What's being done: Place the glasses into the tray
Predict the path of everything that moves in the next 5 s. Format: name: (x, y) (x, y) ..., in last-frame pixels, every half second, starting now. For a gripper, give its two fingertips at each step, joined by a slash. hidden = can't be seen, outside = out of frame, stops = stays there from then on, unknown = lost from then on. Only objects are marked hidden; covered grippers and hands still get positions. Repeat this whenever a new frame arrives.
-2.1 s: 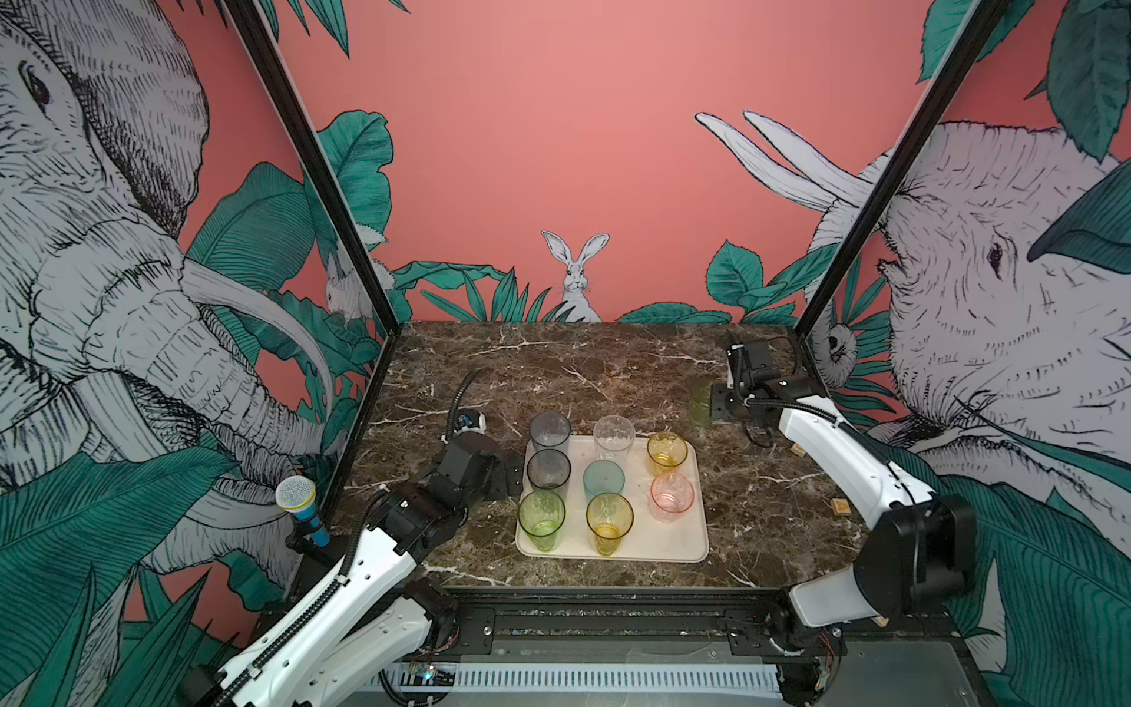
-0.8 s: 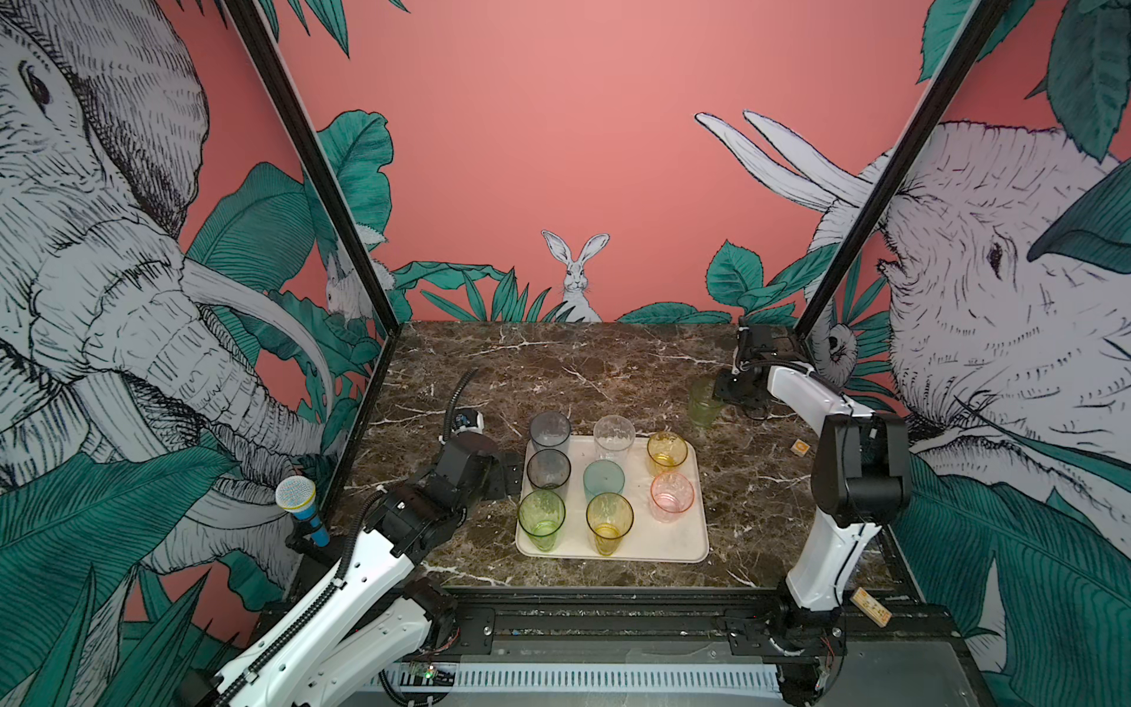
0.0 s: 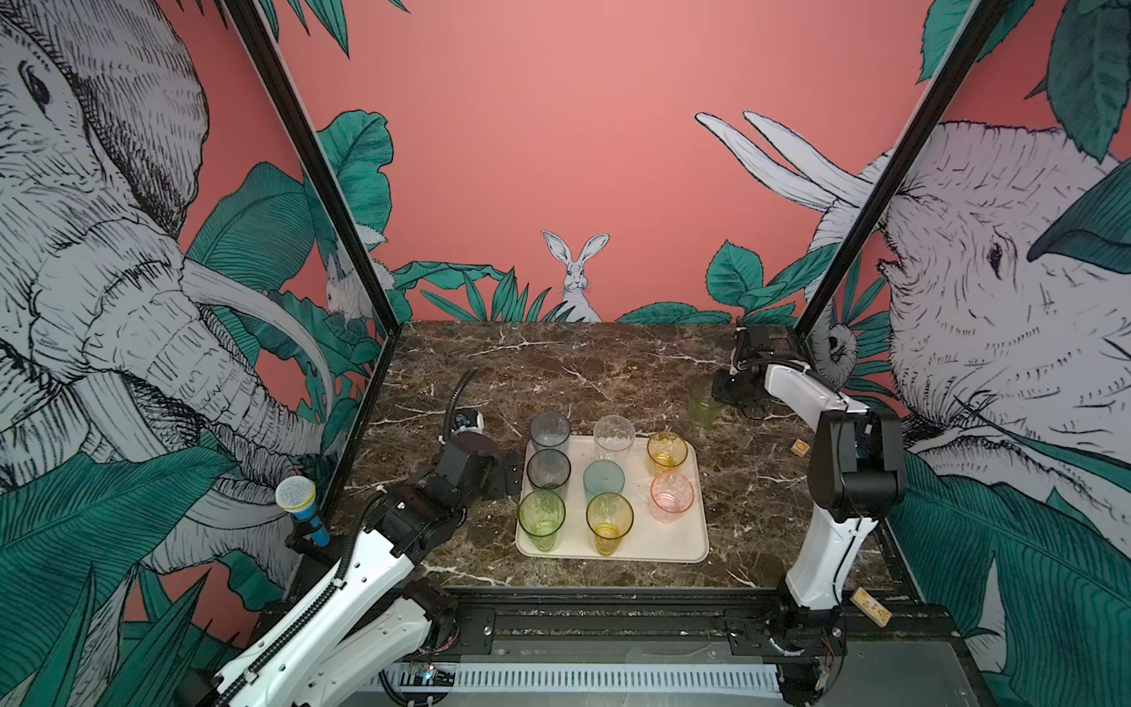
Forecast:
green glass: (702, 403) (702, 401) (716, 391) (729, 392) (728, 421) (722, 458) (714, 492) (693, 525) (675, 542) stops
robot's right gripper: (717, 397)/(723, 399) (721, 399)/(723, 400) (736, 386)/(738, 386) (750, 386)/(752, 387) (744, 413)/(746, 414) (737, 455)/(738, 455) (729, 486)/(731, 485) (708, 514)/(710, 513) (682, 536)/(684, 536) stops

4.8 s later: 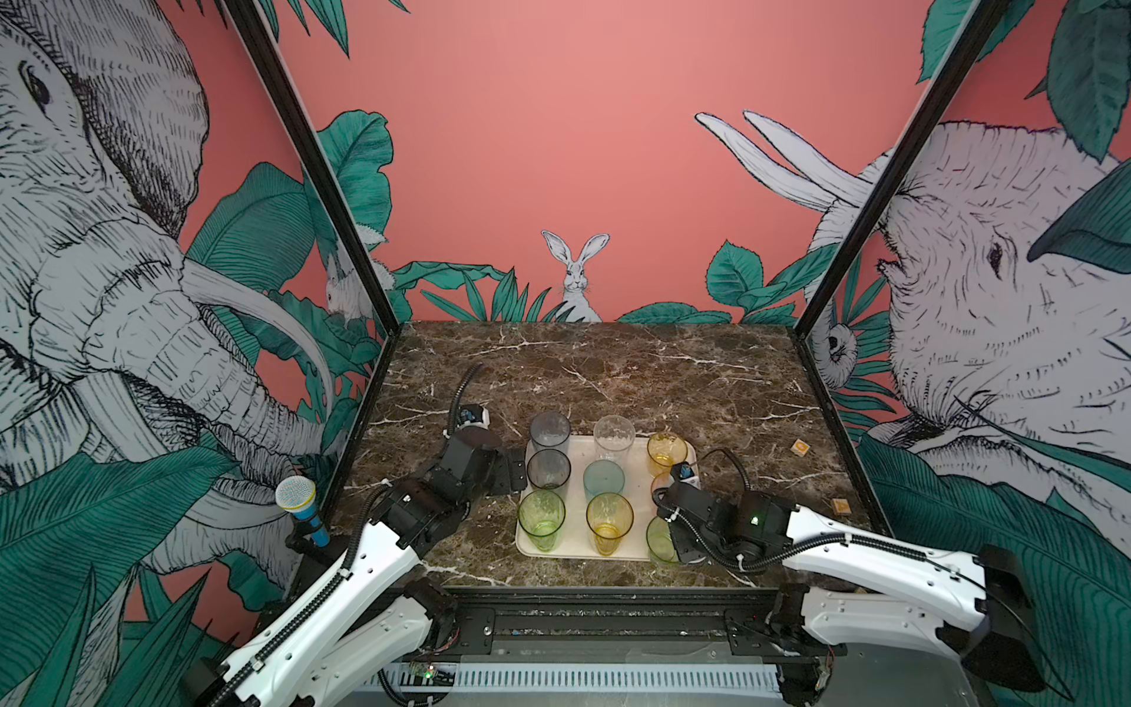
robot's left gripper: (474, 461)/(521, 456) (474, 461)/(521, 456) (474, 461)/(521, 456) (474, 461)/(522, 456) (474, 461)/(522, 456) (474, 461)/(521, 455) (472, 460)/(520, 455) (453, 439)/(503, 433) (423, 418)/(477, 415) (390, 444)/(438, 435) (406, 445)/(451, 439)
robot's right gripper: (682, 532)/(684, 532) (686, 529)/(688, 529) (689, 528)/(691, 527) (686, 527)/(688, 527) (685, 527)/(687, 527) (686, 534)/(695, 532) (681, 522)/(700, 519) (685, 459)/(711, 454) (710, 411)/(758, 410) (759, 431)/(806, 442) (760, 426)/(804, 439)

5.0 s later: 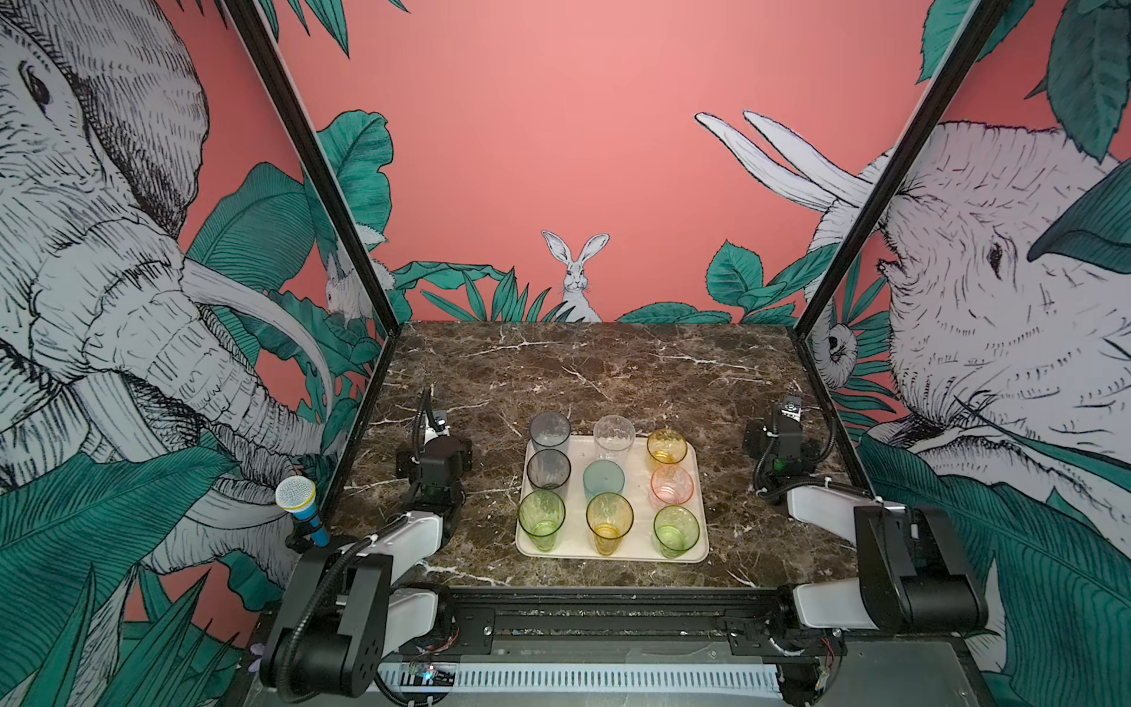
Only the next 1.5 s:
robot's left gripper: (406, 445)/(451, 439) (421, 426)/(464, 422) (430, 422)/(472, 420) (430, 421)/(473, 420)

